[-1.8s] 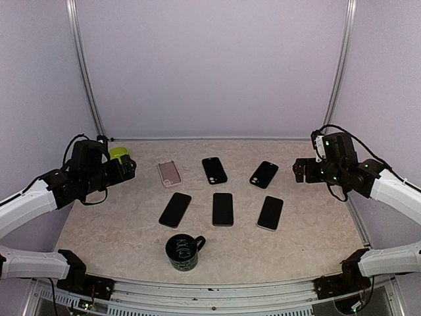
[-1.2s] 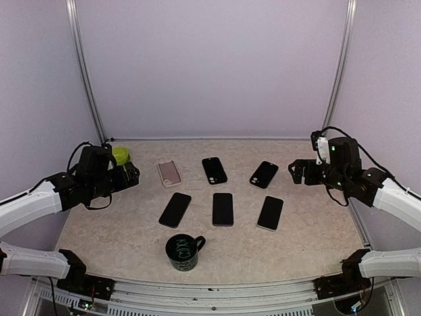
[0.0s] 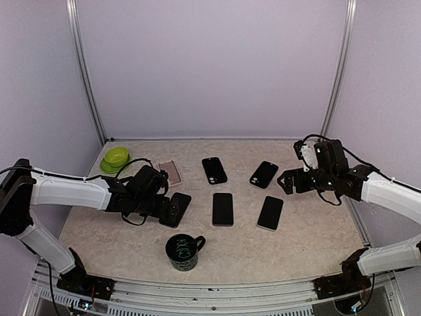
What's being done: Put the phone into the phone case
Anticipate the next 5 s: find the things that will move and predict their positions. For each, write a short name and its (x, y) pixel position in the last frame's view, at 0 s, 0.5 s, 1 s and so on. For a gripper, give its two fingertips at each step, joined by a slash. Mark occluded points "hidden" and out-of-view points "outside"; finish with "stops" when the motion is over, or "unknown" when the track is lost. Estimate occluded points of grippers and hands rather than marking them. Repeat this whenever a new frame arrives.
black phone: (175, 210) (175, 210) (175, 210) (175, 210) (176, 210) (180, 210) (187, 210) stops
robot's left gripper: (153, 205)/(178, 210) (160, 203)/(185, 210) (158, 207)/(183, 213) (158, 212)/(183, 217) (161, 214)/(186, 219) (169, 217)/(194, 220) (178, 219)/(202, 219) (170, 205)/(195, 204) (140, 186)/(165, 179) (130, 188)/(155, 181) (127, 192)/(152, 185)
robot's right gripper: (278, 181)/(300, 176) (276, 181)/(298, 175) (275, 182)/(297, 176) (273, 184)/(295, 177) (271, 186)/(293, 179) (265, 189)/(288, 181) (247, 191)/(270, 181) (228, 195)/(251, 183) (193, 200)/(215, 186) (178, 201)/(201, 189) (176, 207)/(199, 196)

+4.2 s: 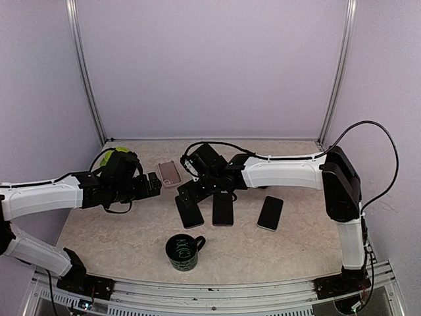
robot's left gripper: (136, 190)/(160, 184) (128, 189)/(153, 181) (126, 193)/(151, 185) (126, 194)/(150, 186) (125, 194)/(149, 186) stops
robot's right gripper: (181, 198)/(204, 185) (177, 204)/(199, 193) (175, 208)/(198, 197) (176, 211)/(198, 200) (178, 209)/(195, 202) (176, 209)/(192, 200) (173, 200)/(186, 189) (165, 203)/(186, 188) (169, 212)/(190, 198) (172, 216)/(191, 203) (175, 215)/(189, 206)

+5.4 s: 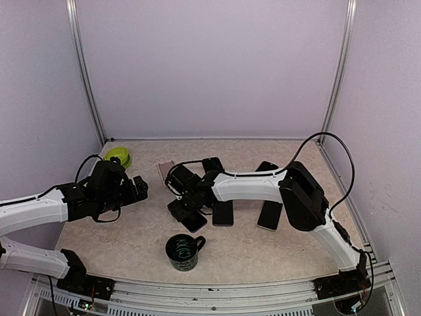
black phone: (187, 216) (192, 214) (195, 209) (194, 209) (195, 211) (195, 213) (195, 211) (195, 208) (193, 204) (188, 189) (188, 184)
robot's left gripper: (122, 194)/(146, 185) (125, 198)/(149, 190) (135, 197)/(158, 189) (149, 190)/(170, 186) (168, 194)/(186, 194) (178, 197)/(189, 197) (184, 196)/(189, 197) (186, 196)/(188, 196) (181, 189)/(183, 189) (175, 181)/(176, 180) (173, 177)/(175, 177)
robot's right gripper: (174, 215)/(188, 205) (178, 215)/(191, 203) (181, 206)/(193, 191) (182, 212)/(192, 194) (181, 214)/(191, 194) (184, 218)/(193, 196) (184, 214)/(193, 192) (185, 213)/(194, 191) (185, 200)/(203, 171) (209, 180)/(235, 162) (221, 176)/(246, 163)

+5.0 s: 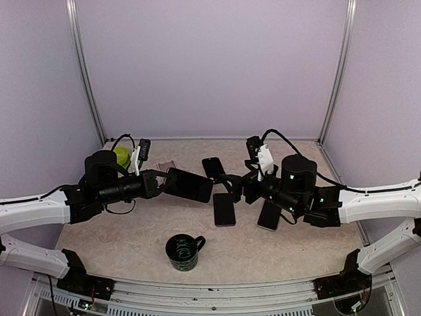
black phone: (188, 185) (189, 178) (195, 176) (200, 178) (204, 179) (205, 181) (206, 182) (207, 181) (212, 181) (221, 184) (228, 184)
robot's left gripper: (173, 177)/(175, 177) (173, 171)/(174, 171) (177, 170)/(178, 169) (183, 171)/(184, 171) (187, 172)/(187, 172) (188, 174)/(189, 174) (189, 175)/(190, 175) (187, 174)/(189, 172) (165, 164)/(175, 156) (152, 152)/(170, 143) (152, 157)/(173, 149)
robot's right gripper: (221, 176)/(246, 162) (219, 178)/(240, 172) (215, 182)/(230, 181) (208, 185)/(219, 184) (212, 181)/(218, 181) (210, 185)/(214, 186) (210, 187)/(211, 187) (210, 185)/(211, 185) (216, 184)/(217, 184) (223, 187)/(224, 187) (229, 187)/(230, 187)

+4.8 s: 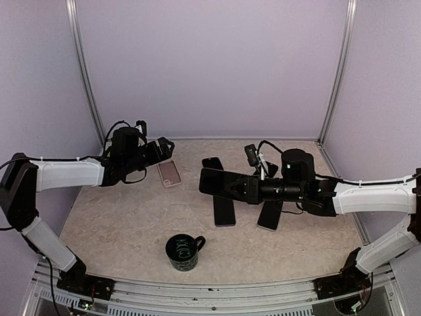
black phone: (226, 184) (230, 184) (231, 184) (231, 185) (232, 186) (232, 185) (234, 185) stops
pink phone case: (170, 174) (170, 174) (170, 174) (169, 174) (169, 174) (172, 177) (183, 182) (190, 190) (191, 196) stops
robot's left gripper: (152, 153)/(172, 145) (150, 170)/(171, 163) (151, 179)/(168, 174) (153, 183)/(166, 180) (158, 183)/(163, 182) (162, 182)/(162, 182) (174, 189)/(174, 189) (177, 192)/(178, 192) (173, 193)/(177, 196) (158, 180)/(177, 186) (157, 202)/(182, 196)
robot's right gripper: (226, 187)/(227, 187) (230, 187)/(231, 187) (230, 187)/(231, 187) (230, 187)/(231, 187) (231, 189)/(231, 189) (230, 187)/(231, 186) (232, 185)/(233, 184) (234, 188)/(235, 188) stops

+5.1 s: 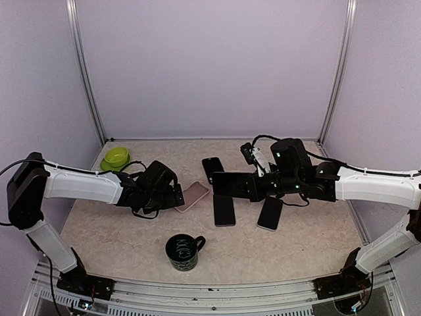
black phone: (237, 186) (237, 186) (237, 187) (237, 187) (237, 187) (238, 187) (236, 182) (222, 174) (208, 167) (202, 170) (202, 179)
robot's left gripper: (156, 204)/(181, 197) (158, 212)/(182, 203) (160, 206)/(179, 199) (160, 205)/(173, 200) (164, 204)/(172, 201) (167, 200)/(169, 199) (166, 185)/(166, 185) (160, 180)/(162, 180) (154, 190)/(161, 188) (154, 196)/(172, 187) (158, 199)/(177, 187)
robot's right gripper: (235, 187)/(236, 187) (235, 187)/(236, 187) (235, 188)/(236, 187) (236, 189)/(237, 189) (236, 189)/(237, 189) (236, 188)/(238, 188) (235, 185)/(236, 184) (220, 173)/(222, 173) (209, 169)/(210, 169) (203, 170)/(204, 171) (204, 181)/(205, 181)

